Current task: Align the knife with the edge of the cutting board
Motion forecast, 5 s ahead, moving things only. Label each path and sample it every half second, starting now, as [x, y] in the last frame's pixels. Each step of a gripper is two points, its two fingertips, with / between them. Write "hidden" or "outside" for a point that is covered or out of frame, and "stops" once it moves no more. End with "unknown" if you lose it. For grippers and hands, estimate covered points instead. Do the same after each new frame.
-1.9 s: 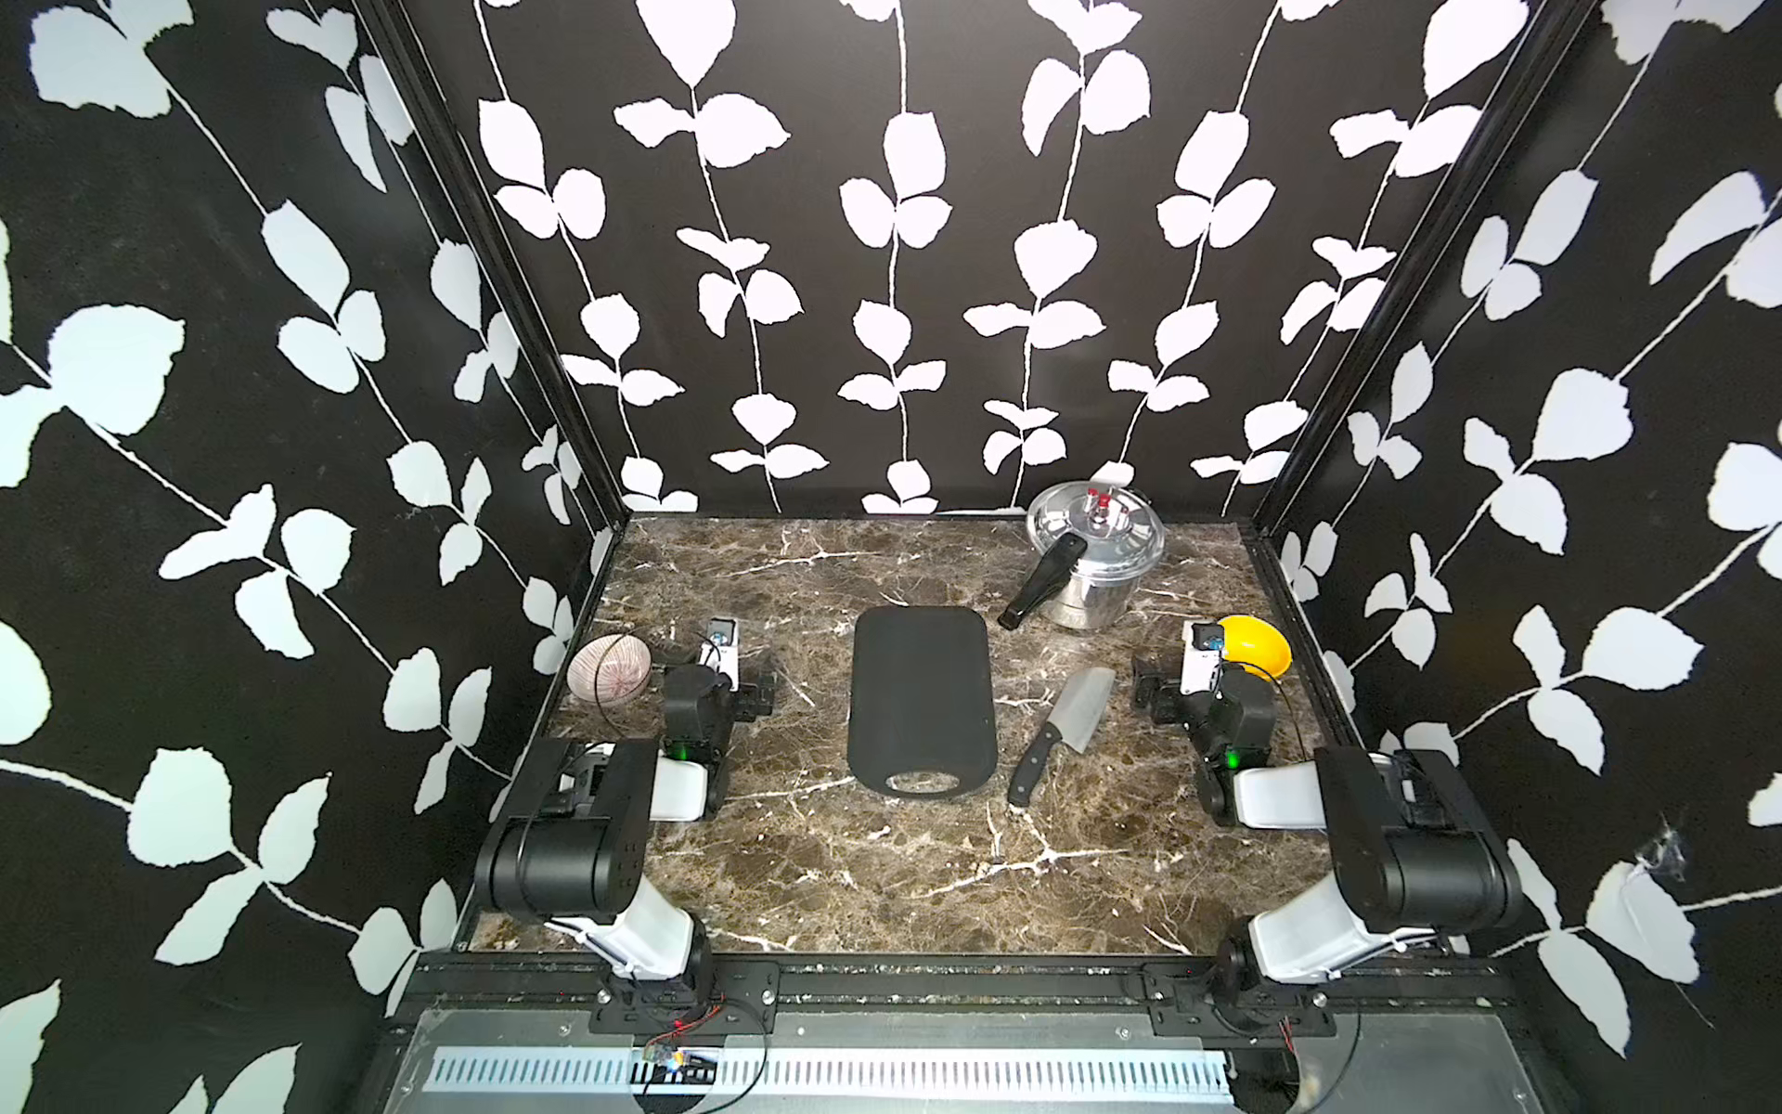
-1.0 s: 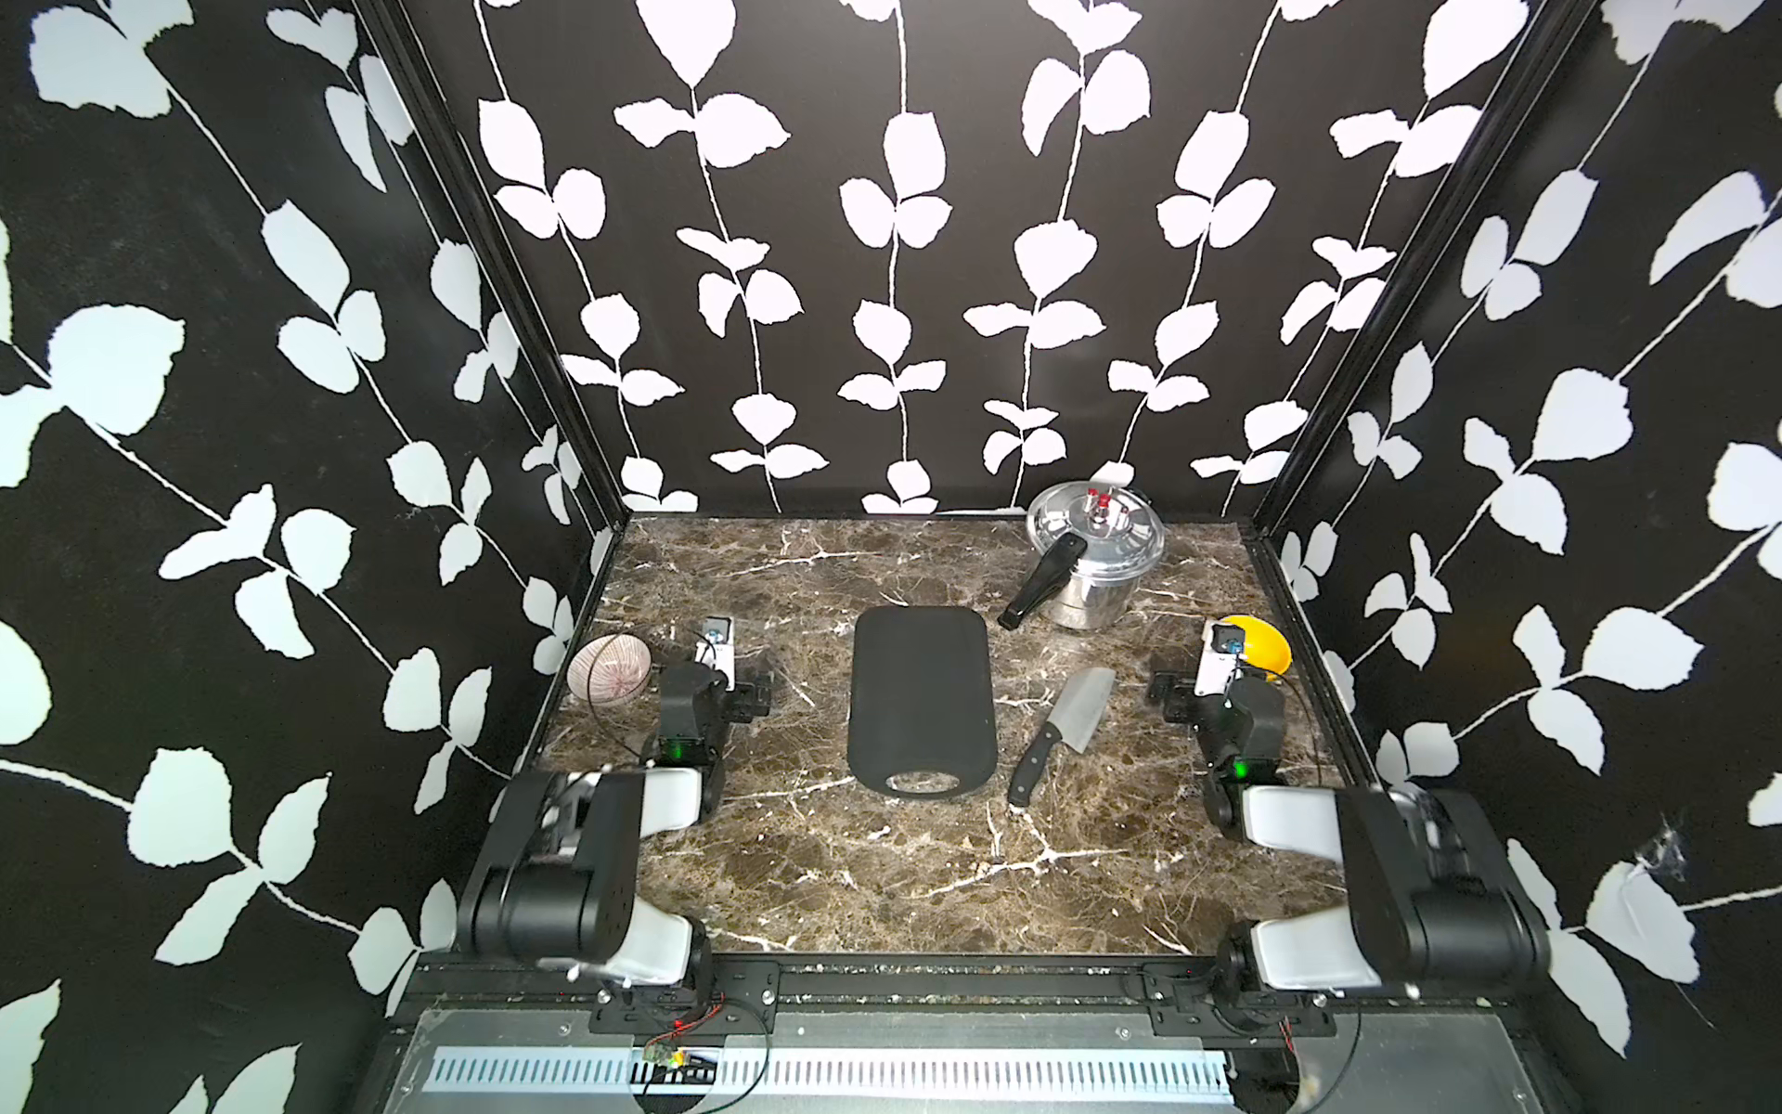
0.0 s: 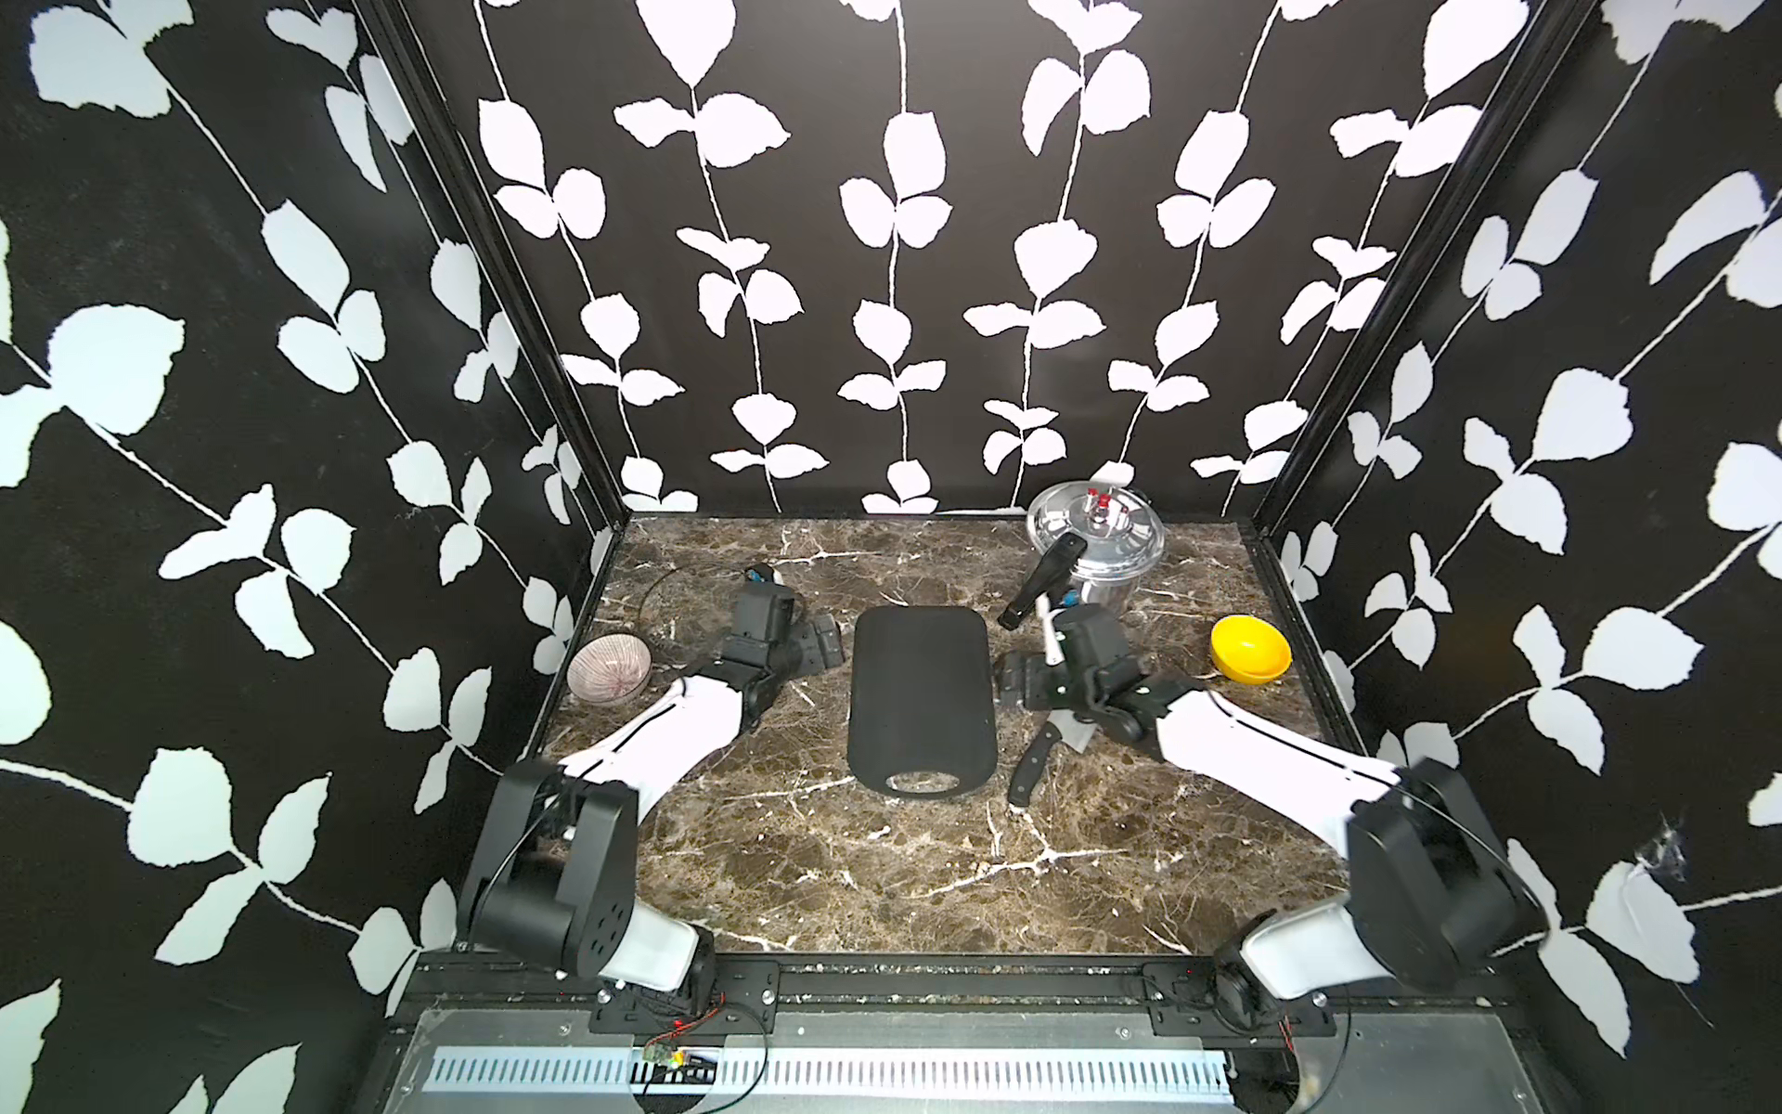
black cutting board: [922, 699] [921, 699] [916, 696] [919, 691] [921, 695] [922, 696] [920, 700] [890, 715] [872, 724] stops
robot's left gripper: [772, 648]/[832, 632] [835, 678]/[888, 657] [859, 652]/[908, 627] [840, 645]/[894, 627] [795, 724]/[854, 696] [842, 758]/[889, 729] [867, 760]/[901, 736] [802, 771]/[842, 746] [753, 750]/[798, 732] [750, 757]/[803, 732] [756, 811]/[815, 774]
robot's right gripper: [998, 672]/[1060, 670] [952, 729]/[1008, 712] [930, 768]/[981, 736] [866, 803]/[910, 754] [923, 681]/[976, 657] [940, 699]/[992, 677] [943, 700]/[995, 678] [951, 704]/[1005, 682] [925, 699]/[976, 678] [907, 676]/[957, 659] [908, 682]/[957, 666]

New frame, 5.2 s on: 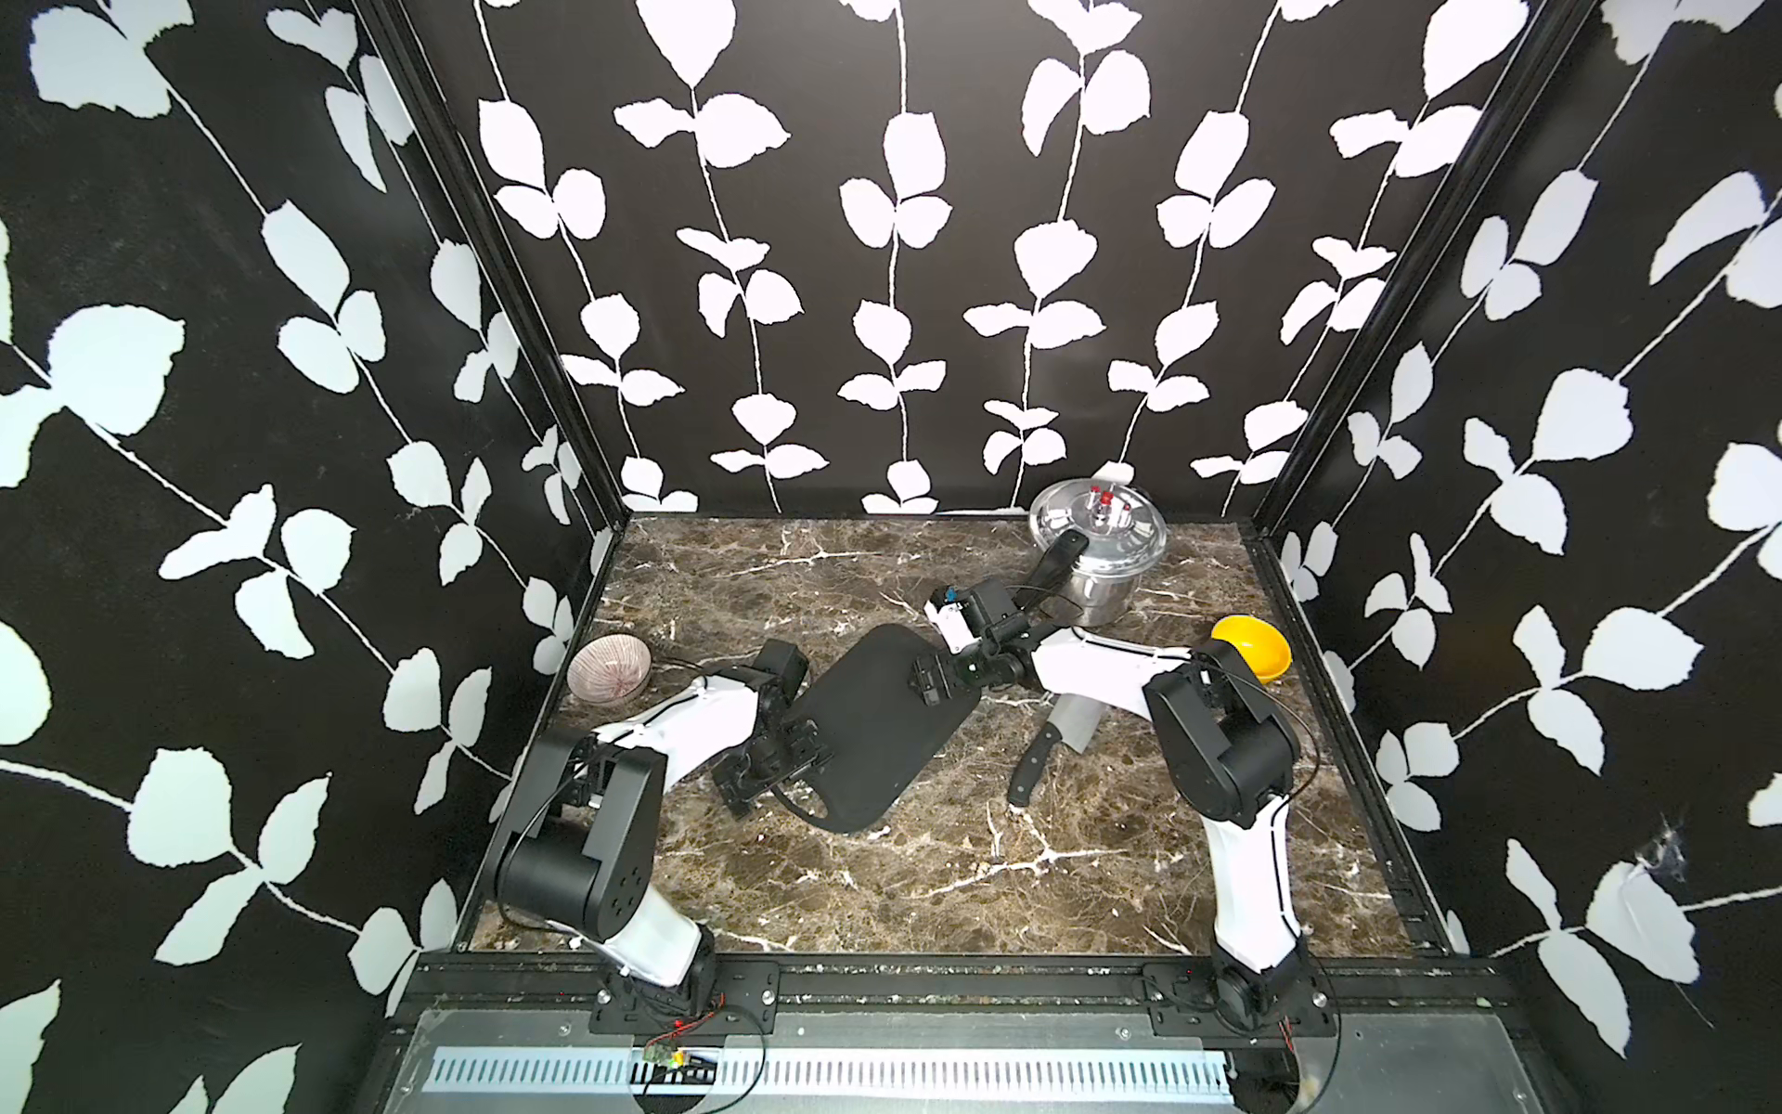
robot's left gripper: [759, 809]/[817, 771] [759, 808]/[817, 770] [755, 786]/[813, 752] [745, 735]/[803, 709] [754, 688]/[810, 667] [757, 680]/[813, 658] [756, 692]/[809, 665] [754, 697]/[807, 668] [754, 701]/[810, 674] [779, 654]/[840, 638] [920, 669]/[972, 677]
robot's right gripper: [915, 684]/[964, 668] [916, 682]/[963, 667] [918, 717]/[966, 696] [921, 743]/[971, 722] [917, 764]/[969, 742] [916, 766]/[969, 743] [918, 759]/[972, 739] [920, 756]/[973, 736] [922, 753]/[976, 734] [997, 710]/[1059, 710] [1094, 741]/[1162, 759]

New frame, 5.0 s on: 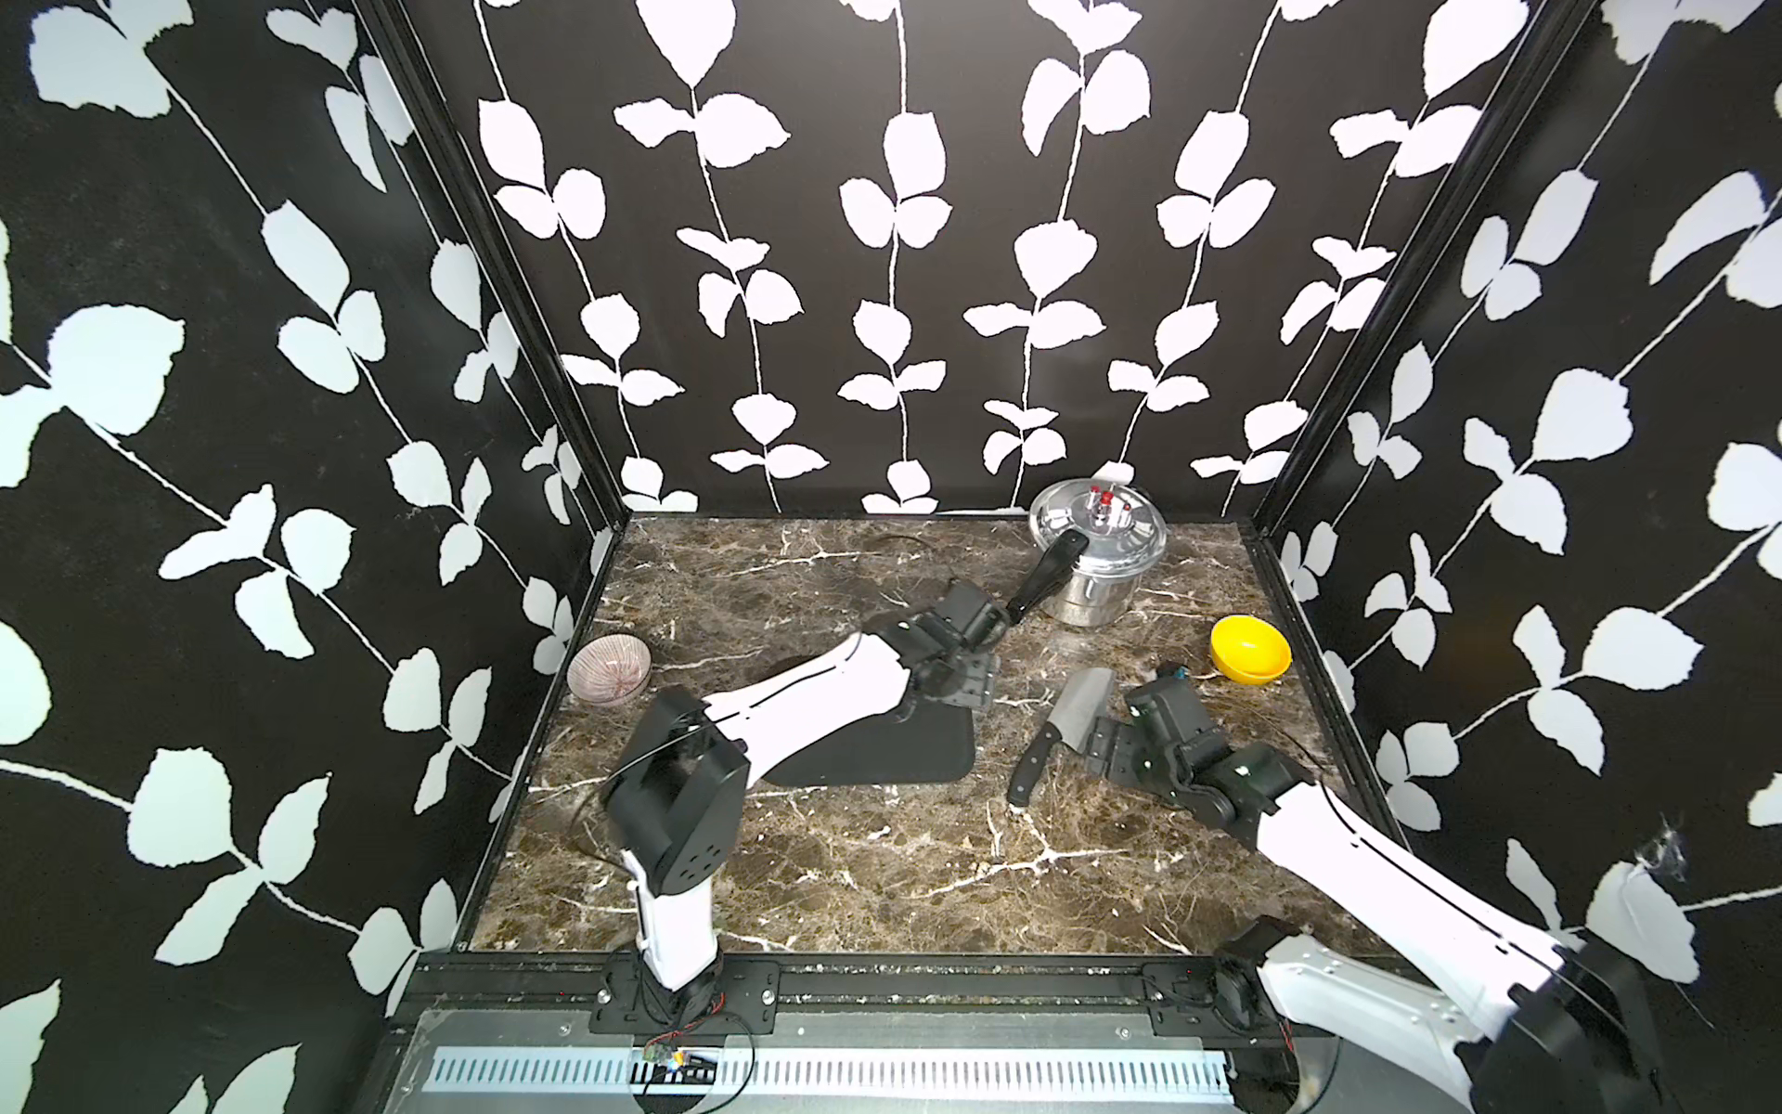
black-handled knife: [1064, 730] [1064, 730] [1064, 730] [1063, 730] [1059, 732] [1031, 737] [1001, 732] [950, 731] stops
robot's left gripper: [930, 671]/[980, 680] [1017, 712]/[1054, 732] [1020, 723]/[1051, 744] [1028, 730]/[1051, 747] [1033, 735]/[1041, 741] [1001, 743]/[1009, 748] [975, 736]/[985, 740] [920, 749]/[930, 750] stops
robot's right gripper: [1100, 743]/[1168, 762] [1151, 757]/[1222, 785] [1156, 765]/[1227, 795] [1160, 768]/[1232, 798] [1162, 767]/[1234, 797] [1157, 764]/[1225, 792] [1141, 757]/[1206, 782] [1120, 749]/[1182, 773] [1106, 751]/[1168, 772] [1107, 755]/[1170, 777] [1075, 749]/[1134, 765]

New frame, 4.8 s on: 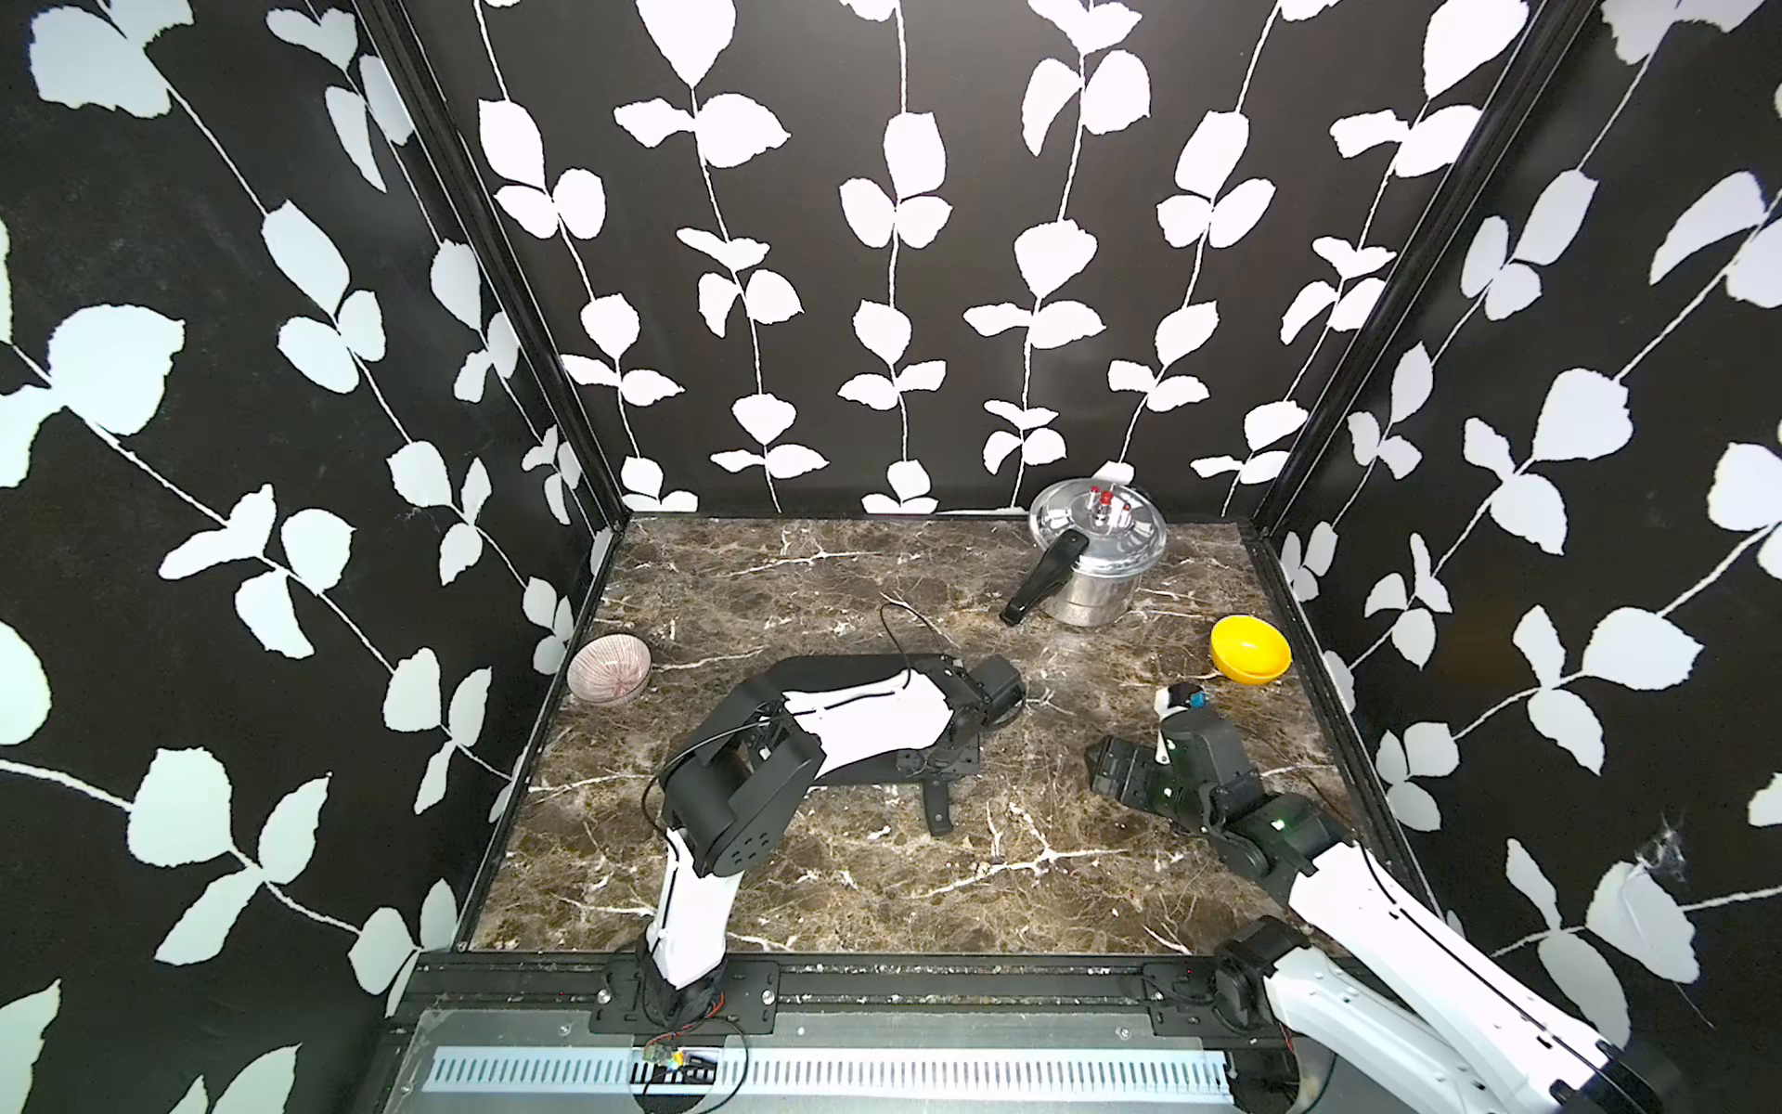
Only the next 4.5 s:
robot's left gripper: [925, 758]/[936, 758] [925, 758]/[936, 759] [925, 757]/[936, 758] [921, 757]/[940, 758] [915, 757]/[946, 759] [893, 717]/[957, 715] [746, 647]/[813, 629] [665, 681]/[731, 668] [668, 673]/[734, 670] [680, 662]/[746, 662]
robot's right gripper: [1094, 755]/[1158, 775] [1065, 748]/[1121, 762] [1065, 747]/[1121, 761] [1065, 751]/[1121, 765] [1066, 750]/[1122, 765] [1077, 743]/[1136, 759] [1128, 682]/[1203, 694] [1172, 666]/[1243, 676] [1160, 672]/[1229, 681] [1148, 661]/[1218, 666]

